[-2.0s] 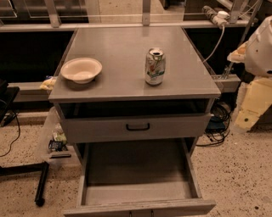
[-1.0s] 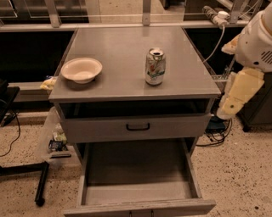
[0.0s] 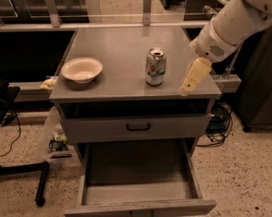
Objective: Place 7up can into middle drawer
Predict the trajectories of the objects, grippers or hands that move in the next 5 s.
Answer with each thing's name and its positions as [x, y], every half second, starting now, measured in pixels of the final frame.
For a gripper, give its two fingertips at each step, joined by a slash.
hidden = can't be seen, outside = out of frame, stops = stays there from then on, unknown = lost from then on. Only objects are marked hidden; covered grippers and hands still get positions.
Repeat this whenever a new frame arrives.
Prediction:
silver and green 7up can: [155, 67] [155, 67] [155, 67] [155, 66] [153, 66] [147, 67] [158, 71] [180, 82] [201, 94] [196, 121] [185, 156]
robot gripper with yellow fingers: [183, 93]/[184, 83] [170, 86]/[171, 76] [159, 81]/[160, 71] [150, 82]/[151, 68] [143, 82]/[145, 66] [141, 82]/[142, 67] [153, 84]/[154, 70] [174, 96]/[174, 79] [192, 109]/[193, 90] [187, 135]/[189, 116] [176, 170]/[179, 151]

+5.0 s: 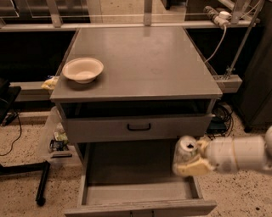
silver and green 7up can: [185, 156] [181, 168] [182, 171] [174, 170] [164, 169] [161, 171] [159, 173] [158, 174] [156, 172] stops
robot gripper with yellow fingers: [176, 170]/[179, 151] [171, 181]/[174, 163] [172, 184]/[176, 165] [166, 183]/[169, 166] [156, 180]/[159, 165] [153, 182]/[156, 167] [151, 184]/[154, 169] stops

